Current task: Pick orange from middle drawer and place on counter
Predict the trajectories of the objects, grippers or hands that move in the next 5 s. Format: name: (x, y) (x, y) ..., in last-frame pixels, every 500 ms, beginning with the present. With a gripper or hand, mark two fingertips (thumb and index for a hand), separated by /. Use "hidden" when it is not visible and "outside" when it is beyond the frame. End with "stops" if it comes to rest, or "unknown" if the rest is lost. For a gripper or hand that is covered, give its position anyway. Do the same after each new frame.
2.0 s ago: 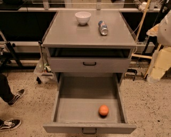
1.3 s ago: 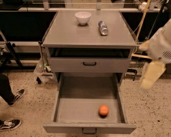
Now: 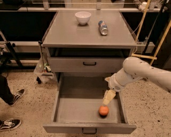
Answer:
robot gripper: (104, 105)/(105, 79) (105, 105)/(107, 81) (106, 105)/(110, 82) (103, 110)/(108, 88) (101, 115)/(106, 93) (99, 118)/(105, 97) (98, 117)/(105, 96) (96, 118)/(102, 98) (94, 120)/(100, 102) (95, 119)/(100, 103) (95, 117)/(98, 107)

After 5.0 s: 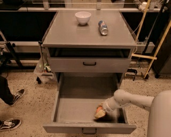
orange: (101, 111) (103, 108) (107, 105) (108, 101) (109, 100) (116, 96) (122, 93) (123, 93) (121, 90) (122, 73) (122, 58)
robot gripper: (95, 117)/(98, 107) (98, 113)/(99, 104) (102, 107)/(102, 100) (103, 103)/(104, 96) (104, 103)/(104, 95) (110, 100)/(112, 90) (114, 97)/(119, 85) (114, 97)/(120, 85) (112, 94)/(117, 82) (111, 79)/(117, 64) (109, 66)/(117, 46)

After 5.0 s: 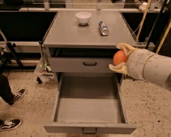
orange: (122, 58) (121, 57) (125, 45) (132, 28) (138, 11) (140, 11) (142, 12) (127, 16) (100, 24) (98, 24) (96, 23)
robot gripper: (109, 66)/(117, 46) (108, 64)/(116, 45) (112, 53)/(120, 34) (117, 38)/(126, 17) (123, 22)/(132, 0) (129, 22)/(132, 2) (136, 23)/(133, 3) (126, 26)/(118, 10) (102, 33)/(92, 21) (100, 32)/(90, 20) (98, 32)/(88, 20)
human hand: outside outside outside outside outside outside (22, 12)/(27, 18) (18, 18)/(25, 23) (5, 22)/(19, 25) outside outside

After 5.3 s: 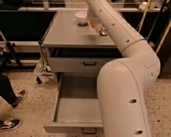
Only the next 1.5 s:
robot gripper: (97, 32)/(87, 19) (102, 35)/(83, 15) (105, 36)/(84, 14) (116, 30)/(102, 6)

